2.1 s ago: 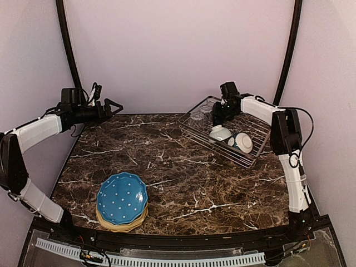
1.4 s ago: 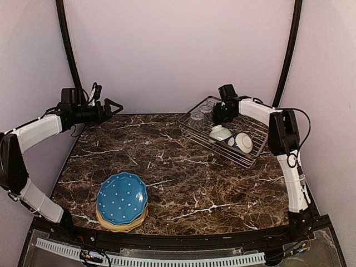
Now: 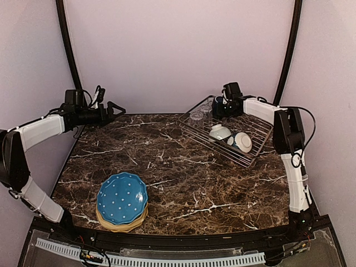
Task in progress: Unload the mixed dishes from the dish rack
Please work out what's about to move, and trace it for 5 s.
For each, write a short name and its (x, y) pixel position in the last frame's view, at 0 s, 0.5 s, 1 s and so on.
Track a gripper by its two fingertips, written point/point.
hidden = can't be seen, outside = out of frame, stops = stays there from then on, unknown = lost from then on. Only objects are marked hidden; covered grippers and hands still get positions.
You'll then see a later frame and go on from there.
dark blue mug: (220, 106) (224, 85) (209, 92) (201, 102) (192, 112) (185, 134) (178, 171) (172, 195) stops
robot's left gripper: (115, 119)/(125, 112) (118, 120)/(128, 113) (156, 118)/(161, 110) (180, 118)/(181, 110) (180, 113)/(180, 111) (181, 129)/(182, 129) (193, 168)/(195, 169) (179, 197)/(180, 198) (175, 199)/(181, 203) (169, 183)/(186, 195) (158, 151)/(180, 163)
robot's right gripper: (220, 112)/(222, 112) (226, 92)/(228, 92) (214, 101)/(215, 102) (195, 124)/(195, 125) (194, 125)/(194, 126) (201, 136)/(204, 139) (229, 126)/(246, 125) (235, 124)/(255, 125) (226, 131)/(245, 129) (209, 120)/(226, 118) (193, 120)/(207, 118)

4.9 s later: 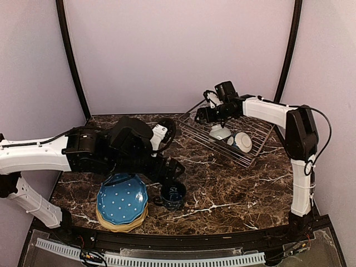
clear glass tumbler: (197, 120) (197, 120) (197, 120) (207, 109) (213, 111) (210, 125) (210, 132) (210, 139) (215, 162) (212, 188) (200, 195)
robot's left gripper: (162, 157)/(184, 170) (148, 155)/(169, 168) (140, 156)/(160, 166) (147, 154)/(168, 162) (182, 142)/(190, 135) (199, 138)/(200, 129) (203, 132)/(203, 128) (204, 137)/(204, 136) (227, 154)/(229, 154) (210, 194)/(211, 196) (204, 197)/(207, 200)
robot's right gripper: (195, 120)/(211, 118) (190, 120)/(204, 120) (191, 117)/(202, 116) (204, 97)/(216, 97) (215, 112)/(220, 116) (217, 116)/(216, 120) (216, 122)/(214, 126) (224, 124)/(225, 129) (241, 122)/(253, 125) (241, 125)/(254, 127) (240, 126)/(252, 129)

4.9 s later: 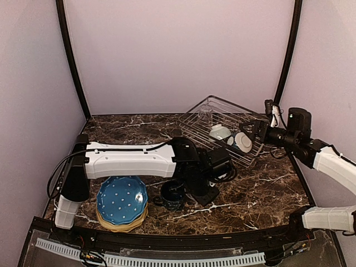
clear glass tumbler: (206, 114) (206, 114) (206, 114) (206, 114) (206, 114) (212, 105) (220, 94) (218, 126) (210, 138) (208, 137) (214, 134)
robot's left gripper: (205, 197)/(207, 199) (204, 193)/(211, 201) (171, 144)/(192, 157) (155, 143)/(173, 147) (154, 145)/(171, 147) (154, 145)/(171, 147) (160, 150)/(177, 150) (175, 155)/(187, 152) (200, 158)/(202, 148) (200, 152)/(200, 143) (197, 153)/(196, 142)
robot's right gripper: (240, 126)/(252, 129) (238, 128)/(251, 131) (229, 129)/(243, 131) (213, 110)/(228, 111) (200, 114)/(214, 112) (200, 114)/(211, 112) (212, 98)/(224, 96) (219, 128)/(224, 128) (210, 138)/(209, 138) (209, 138)/(208, 137) (217, 132)/(217, 131)

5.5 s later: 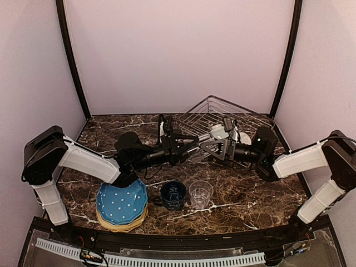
clear glass tumbler: (201, 147) (199, 150) (216, 164) (204, 183) (201, 187) stops
robot's left gripper: (199, 146)/(198, 140) (200, 145)/(200, 144) (215, 159)/(217, 160) (204, 190)/(206, 192) (201, 183)/(209, 193) (200, 176)/(214, 191) (187, 161)/(205, 179) (169, 153)/(188, 167) (161, 157)/(179, 170) stops
robot's right gripper: (202, 146)/(202, 146) (210, 143)/(209, 143) (232, 130)/(241, 131) (233, 133)/(244, 134) (231, 135)/(243, 136) (221, 126)/(237, 129) (226, 128)/(244, 122) (212, 121)/(229, 115) (207, 128)/(223, 122) (212, 129)/(221, 126) (213, 123)/(222, 121)

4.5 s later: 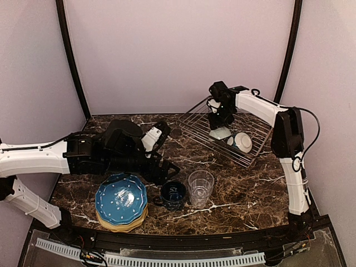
pale green bowl: (220, 132) (222, 126) (224, 118) (219, 118) (209, 120) (203, 129) (197, 134) (175, 151) (158, 166) (158, 167) (160, 167)
robot's left gripper: (161, 158)/(179, 170) (161, 158)/(179, 170) (167, 144)/(183, 147) (195, 137)/(200, 124) (206, 127)/(205, 114) (206, 120)/(206, 117) (202, 126)/(203, 124) (177, 145)/(180, 145) (167, 167)/(170, 168) (164, 167)/(172, 170) (162, 155)/(177, 162)
robot's right gripper: (212, 128)/(220, 126) (214, 120)/(223, 118) (226, 113)/(233, 116) (224, 103)/(228, 106) (210, 112)/(213, 113) (208, 116)/(211, 117) (214, 116)/(222, 117) (231, 119)/(246, 119) (230, 124)/(250, 124) (228, 128)/(249, 128) (226, 135)/(246, 132)

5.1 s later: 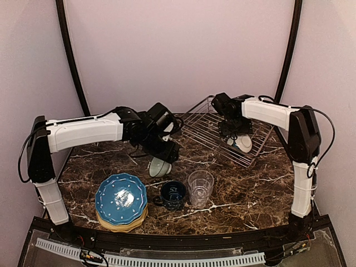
pale green bowl: (160, 167) (160, 168) (160, 168) (168, 170) (170, 167) (170, 164) stops
teal and white bowl: (240, 142) (241, 143) (241, 143) (247, 146) (251, 147) (255, 148) (256, 148) (256, 147) (259, 144) (251, 127) (235, 120)
robot's left gripper: (162, 152)/(177, 159) (158, 156)/(177, 163) (165, 164)/(176, 168) (172, 163)/(187, 170) (172, 156)/(191, 163) (170, 146)/(191, 153) (171, 148)/(191, 155) (171, 148)/(191, 155) (172, 149)/(192, 155) (178, 149)/(196, 151) (192, 133)/(205, 127)
robot's right gripper: (227, 135)/(247, 132) (229, 137)/(249, 134) (230, 139)/(251, 136) (235, 142)/(256, 139) (241, 145)/(262, 142) (246, 147)/(268, 147) (244, 145)/(264, 144) (246, 141)/(261, 138) (249, 134)/(265, 133) (248, 115)/(261, 119) (228, 111)/(233, 117)

